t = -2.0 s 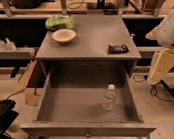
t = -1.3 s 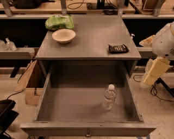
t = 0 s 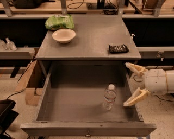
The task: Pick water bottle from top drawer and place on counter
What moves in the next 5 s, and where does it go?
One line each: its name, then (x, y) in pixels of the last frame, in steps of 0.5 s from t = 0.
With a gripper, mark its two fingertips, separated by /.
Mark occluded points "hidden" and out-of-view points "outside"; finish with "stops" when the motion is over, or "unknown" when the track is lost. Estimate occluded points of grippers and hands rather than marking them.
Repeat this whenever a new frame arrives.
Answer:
clear plastic water bottle: (110, 98) (110, 98) (110, 98) (110, 98) (110, 98) (110, 98) (110, 98) (107, 96) (105, 94) (106, 91) (106, 87)
robot gripper with yellow fingers: (126, 64)/(125, 105) (123, 66)/(122, 104) (120, 67)/(119, 103) (120, 71)/(118, 106) (119, 75)/(117, 109) (116, 78)/(115, 108) (111, 80)/(109, 102) (108, 82)/(105, 99) (105, 84)/(102, 96) (105, 80)/(103, 92) (106, 76)/(103, 88)

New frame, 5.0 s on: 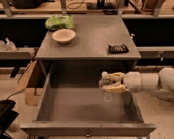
clear plastic water bottle: (106, 87) (114, 70) (121, 46) (124, 21) (125, 13) (126, 9) (122, 2) (122, 1) (123, 1) (118, 9) (114, 15)
robot gripper with yellow fingers: (106, 76)/(103, 88) (115, 57)/(109, 70) (124, 34)/(116, 48) (129, 10)/(119, 21) (131, 1)/(121, 11) (131, 0)/(121, 7) (126, 0)/(117, 0) (127, 0)/(118, 0) (128, 0)/(119, 0) (122, 4)/(114, 7) (119, 8)/(110, 12)

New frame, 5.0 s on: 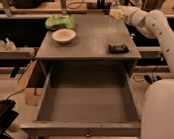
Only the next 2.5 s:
clear plastic water bottle: (114, 15) (114, 20) stops
robot gripper with yellow fingers: (119, 8)/(110, 12) (118, 14)/(110, 17) (119, 15)/(110, 18) (119, 15)/(110, 18) (122, 14)/(108, 20) (126, 12)/(104, 23)

